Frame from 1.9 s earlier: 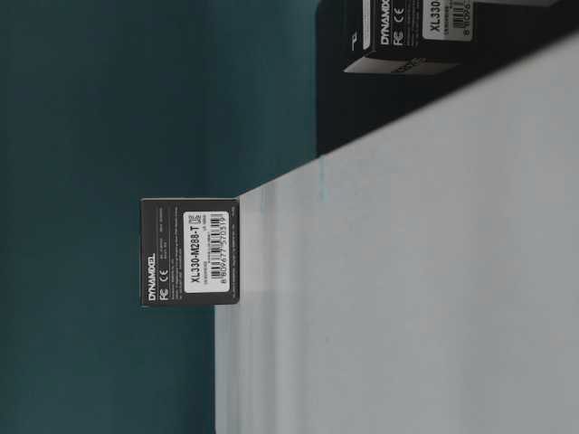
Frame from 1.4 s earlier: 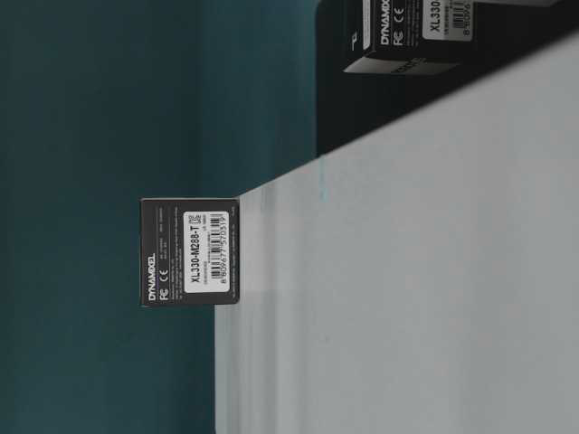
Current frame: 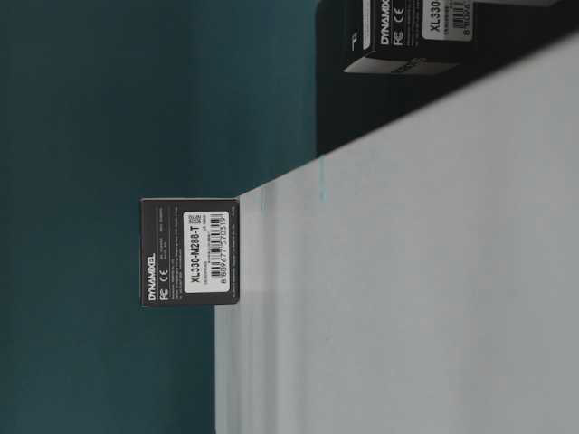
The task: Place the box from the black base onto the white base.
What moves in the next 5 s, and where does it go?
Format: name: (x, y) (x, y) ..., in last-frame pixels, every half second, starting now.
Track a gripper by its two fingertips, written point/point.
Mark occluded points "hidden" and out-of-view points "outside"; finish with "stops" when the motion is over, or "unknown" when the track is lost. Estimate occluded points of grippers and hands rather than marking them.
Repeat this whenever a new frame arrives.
black Dynamixel box: (410, 18) (410, 18) (413, 21) (400, 20) (349, 43) (245, 109) (142, 174) (151, 230) (180, 248) (193, 261) (193, 267)
black robot gripper: outside outside (455, 5)/(401, 31) (439, 6)/(395, 27) (387, 34)/(357, 48) (283, 106)/(268, 111) (180, 179)/(179, 174) (189, 236)/(183, 225) (217, 254)/(209, 240) (230, 267)/(221, 250) (229, 267)/(219, 247)

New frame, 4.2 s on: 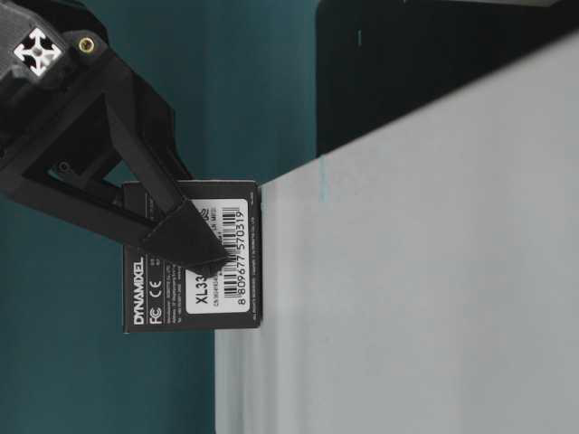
black robot gripper: (229, 261)/(220, 246) (231, 270)/(221, 253) (226, 261)/(216, 238) (220, 246)/(209, 217) (156, 166)/(170, 161) (132, 92)/(145, 84) (119, 50)/(130, 40) outside outside outside outside

